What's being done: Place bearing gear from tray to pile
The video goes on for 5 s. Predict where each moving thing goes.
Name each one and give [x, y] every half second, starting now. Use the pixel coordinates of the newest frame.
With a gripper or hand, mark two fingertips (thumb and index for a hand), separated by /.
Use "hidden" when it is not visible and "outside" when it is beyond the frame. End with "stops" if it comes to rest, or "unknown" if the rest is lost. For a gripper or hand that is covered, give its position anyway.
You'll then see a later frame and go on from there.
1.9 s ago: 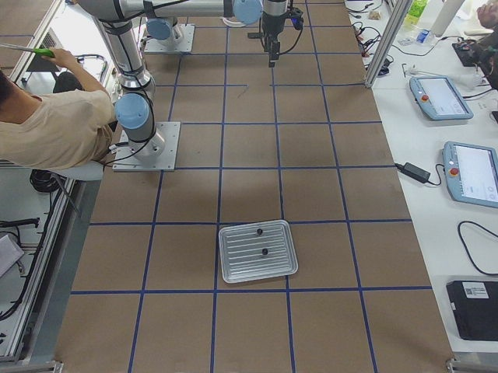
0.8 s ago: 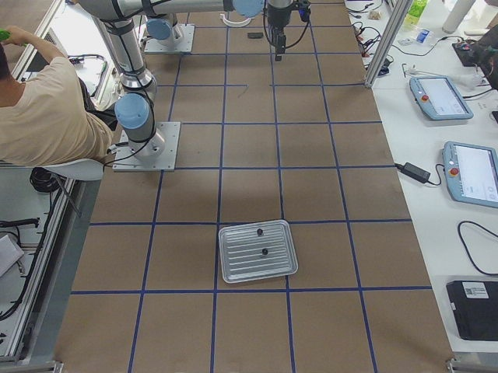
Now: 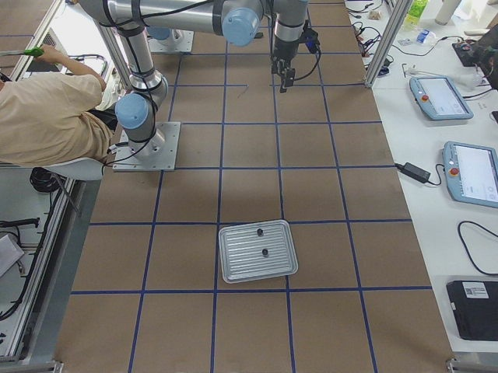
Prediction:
small black bearing gear: [265, 252] [265, 252] [265, 252] [265, 252] [265, 252] [265, 252] [266, 254] [266, 255] [268, 257] [269, 259] [281, 229]
hand (person in beige shirt) on the left: [38, 49]/[34, 56] [43, 53]/[37, 61] [47, 57]/[41, 66] [48, 54]/[41, 62] [42, 42]/[36, 49] [27, 24]/[24, 29] [17, 19]/[15, 25] [7, 14]/[5, 20] [6, 11]/[5, 17] [14, 10]/[13, 16] outside
robot's right gripper: [275, 73]/[283, 91] [272, 128]/[284, 148] [273, 180]/[283, 202] [270, 215]/[277, 239] [268, 234]/[274, 258] [266, 237]/[271, 260] [265, 240]/[269, 258] [264, 243]/[267, 258] [262, 247]/[264, 257] [262, 248]/[264, 255] [269, 231]/[270, 237]

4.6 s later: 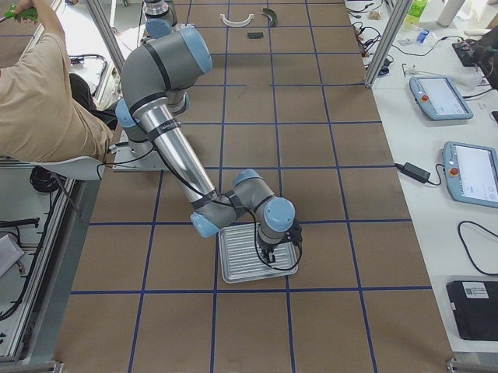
small black bearing gear: [269, 260] [283, 224] [296, 188] [282, 142] [269, 96] [263, 75] stops
hand (person in beige shirt) on the left: [16, 9]/[15, 16] outside outside outside outside outside outside [18, 11]/[16, 18] [29, 9]/[27, 15] [40, 6]/[39, 12] [48, 6]/[48, 12]
robot's left gripper: outside outside outside outside outside outside outside outside outside [268, 16]/[268, 26] [270, 38]/[269, 49]
robot's right gripper: [262, 248]/[264, 254] [271, 226]/[273, 232] [291, 184]/[292, 189] [287, 131]/[288, 135] [272, 88]/[271, 92] [259, 76]/[258, 79] [259, 71]/[258, 76] [273, 78]/[273, 92] [281, 107]/[288, 123] [267, 153]/[281, 170] [254, 191]/[270, 210]

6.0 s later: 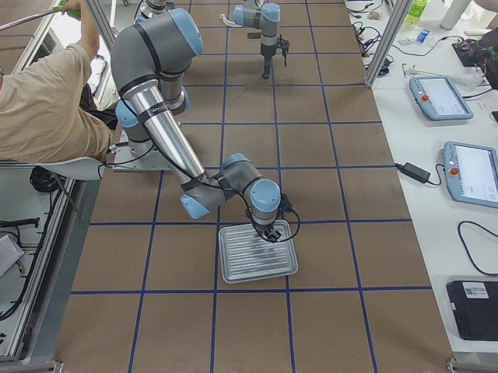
small black bearing gear: hidden hidden hidden hidden hidden [289, 177] [285, 118] [272, 88] [254, 75] stops
robot's left gripper: [266, 66]/[266, 77] [264, 71]/[263, 80] [264, 73]/[264, 76] [268, 64]/[268, 67] [267, 38]/[267, 41] [257, 23]/[256, 25] [246, 26]/[245, 29] [245, 25]/[244, 29] [251, 17]/[249, 26] [259, 16]/[259, 26] [261, 27]/[262, 36]
robot's right gripper: [255, 224]/[270, 239] [257, 228]/[267, 239] [257, 229]/[265, 238] [259, 231]/[263, 236] [267, 226]/[271, 231] [286, 169]/[289, 174] [287, 111]/[288, 116] [270, 77]/[270, 81] [254, 72]/[253, 75] [251, 69]/[250, 73] [263, 68]/[263, 80]

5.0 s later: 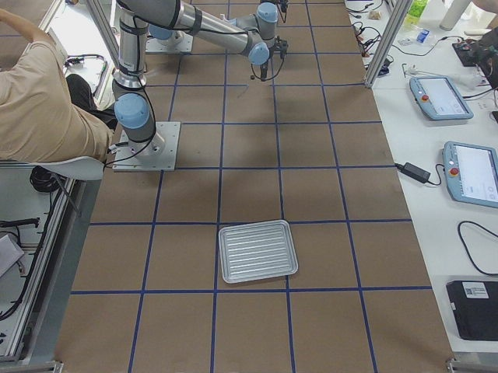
robot's left gripper: [261, 26]/[262, 36] [259, 47]/[261, 57] [254, 65]/[255, 76] [251, 71]/[251, 81] [253, 75]/[253, 78] [264, 58]/[264, 61] [264, 31]/[264, 33] [259, 23]/[258, 26] [255, 25]/[255, 27] [256, 24]/[255, 28] [263, 13]/[261, 21]
robot's right gripper: [263, 68]/[262, 80] [275, 65]/[276, 81] [264, 50]/[267, 66] [259, 54]/[263, 69] [265, 52]/[269, 66] [267, 51]/[269, 66] stops

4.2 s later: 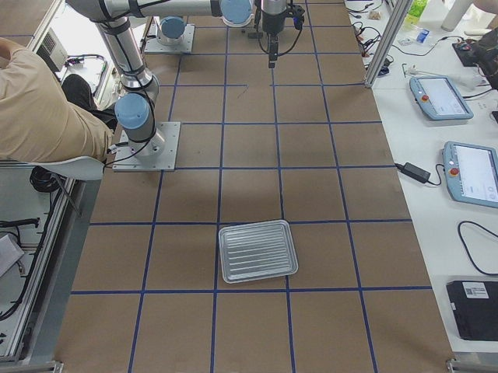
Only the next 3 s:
robot's left gripper: [255, 25]/[255, 27] [258, 22]/[256, 28] [264, 4]/[263, 12] outside outside outside outside

